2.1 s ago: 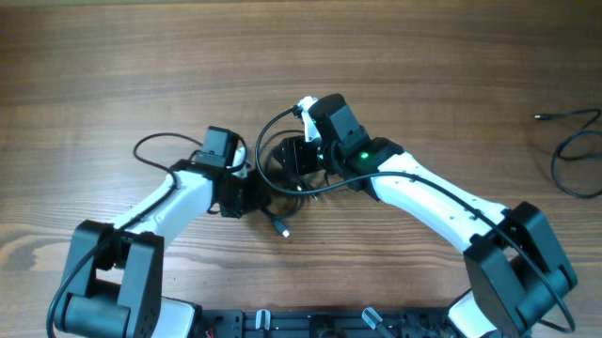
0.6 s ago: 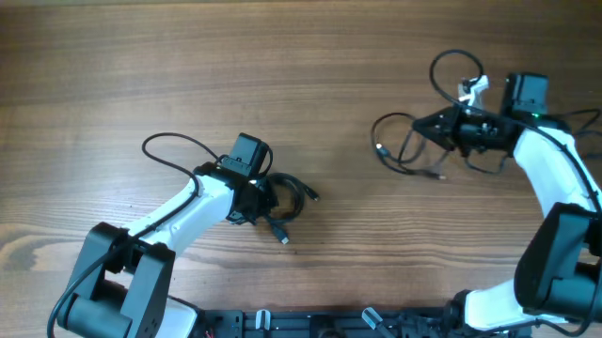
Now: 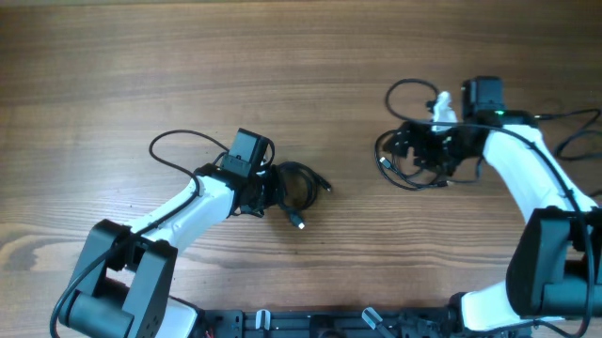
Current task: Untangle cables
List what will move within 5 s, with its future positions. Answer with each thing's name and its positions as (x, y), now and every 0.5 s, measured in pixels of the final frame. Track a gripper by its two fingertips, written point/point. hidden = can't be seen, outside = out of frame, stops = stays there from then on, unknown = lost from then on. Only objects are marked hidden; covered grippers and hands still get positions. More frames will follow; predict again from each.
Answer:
thick black cable: (296, 189) (293, 190) (296, 189) (277, 193) (306, 187) (305, 182) (310, 160) (318, 134) (316, 128) (306, 135) (296, 143)
thin coiled black USB cable: (410, 162) (428, 169) (506, 178) stops
robot's left gripper: (281, 194)/(284, 193) (272, 195)/(299, 184) (276, 194)/(294, 187) (253, 203)/(286, 189) (293, 184)/(294, 184) (300, 190)/(301, 191) (275, 170)/(275, 170) (273, 168)/(276, 171) (237, 171)/(255, 162) (271, 166)/(288, 164) (275, 164)/(288, 163)
robot's right gripper: (384, 148)/(413, 161) (368, 160)/(406, 161) (451, 155)/(488, 176) (348, 141)/(385, 141) (303, 161)/(328, 156) (321, 174)/(341, 165) (315, 183)/(327, 177) (319, 142)/(320, 142) (326, 132)/(327, 132) (310, 143)/(311, 143) (301, 149)/(302, 149)

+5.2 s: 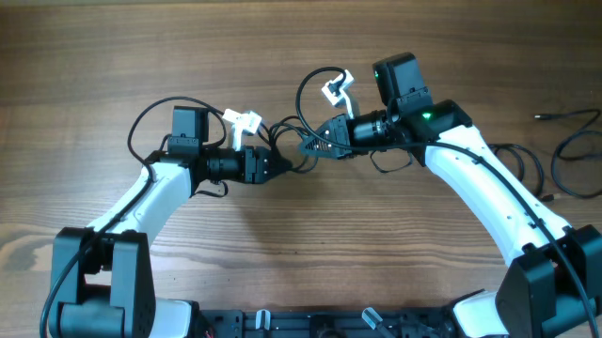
thick black cable: (292, 146) (292, 150) (294, 152) (295, 152) (295, 153) (295, 154) (297, 151) (277, 147) (251, 143) stops
robot's left gripper: (280, 163)/(290, 165) (284, 167)/(284, 167) (289, 174)/(289, 174) (292, 174)/(292, 174) (294, 174)/(294, 174) (295, 175)/(295, 175) (292, 173)/(293, 173) (263, 167)/(264, 167) (236, 173)/(265, 155) (192, 174)/(217, 147) (192, 174)/(217, 147)
robot's right gripper: (301, 149)/(302, 149) (307, 141)/(311, 141) (298, 163)/(313, 156) (281, 183)/(301, 166) (283, 156)/(295, 148) (287, 158)/(288, 157) (303, 138)/(303, 137) (405, 111)/(406, 112) (363, 140)/(364, 140) (243, 147)/(276, 134) (241, 127)/(266, 140)

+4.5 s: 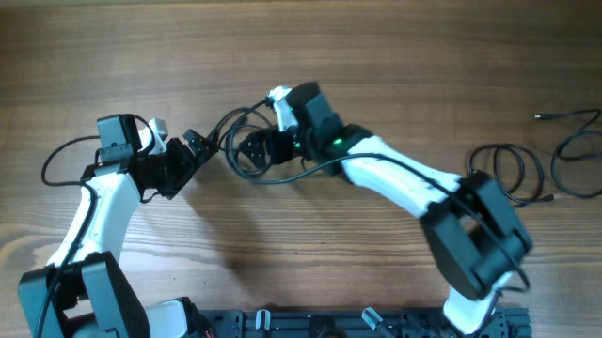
thick black cable: (249, 143) (249, 143) (249, 143) (249, 143) (249, 143) (250, 142) (251, 140) (342, 141) (423, 147) (404, 141) (380, 145)
robot's right gripper: (243, 147)/(276, 134) (241, 127)/(266, 140) (248, 97)/(248, 97) (249, 120)/(279, 139) (244, 132)/(266, 158) (247, 128)/(261, 145) (255, 134)/(256, 135) (466, 127)/(467, 128) (566, 143)/(567, 144) (497, 116)/(498, 116) (351, 130)/(375, 138)

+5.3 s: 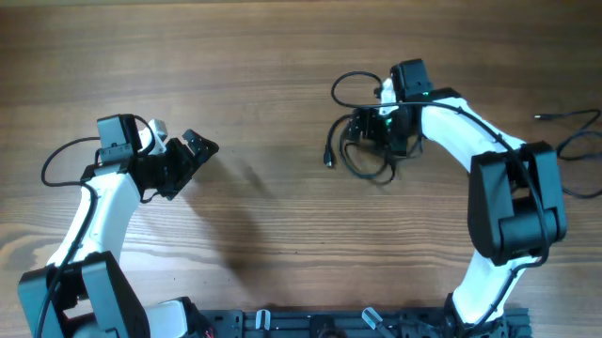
thick black cable: (365, 148) (463, 163) stops
thin coiled black USB cable: (509, 175) (527, 180) stops
robot's left gripper: (192, 174)/(217, 147) (192, 174)/(217, 147) (192, 174)/(217, 147) (192, 174)/(217, 147) (189, 171)/(215, 144) (148, 149)/(190, 146) (181, 184)/(224, 199) (148, 163)/(199, 178) (158, 183)/(200, 174) stops
robot's right gripper: (345, 136)/(375, 146) (453, 155)/(491, 178) (431, 88)/(470, 98) (432, 82)/(471, 91) stops

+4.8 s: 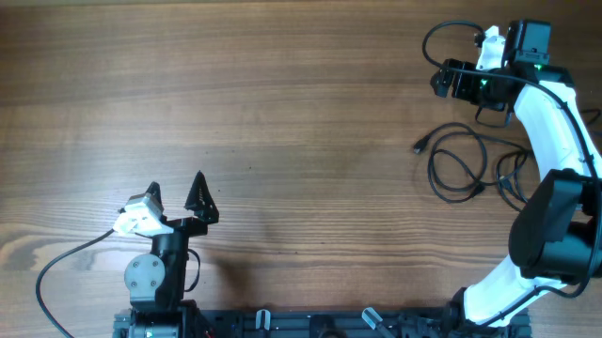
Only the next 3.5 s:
robot's right gripper: (432, 81)/(470, 91) (438, 47)/(487, 48) (483, 58)/(552, 48) (409, 180)/(453, 176) (434, 163)/(491, 150) (419, 178)/(469, 169) stops

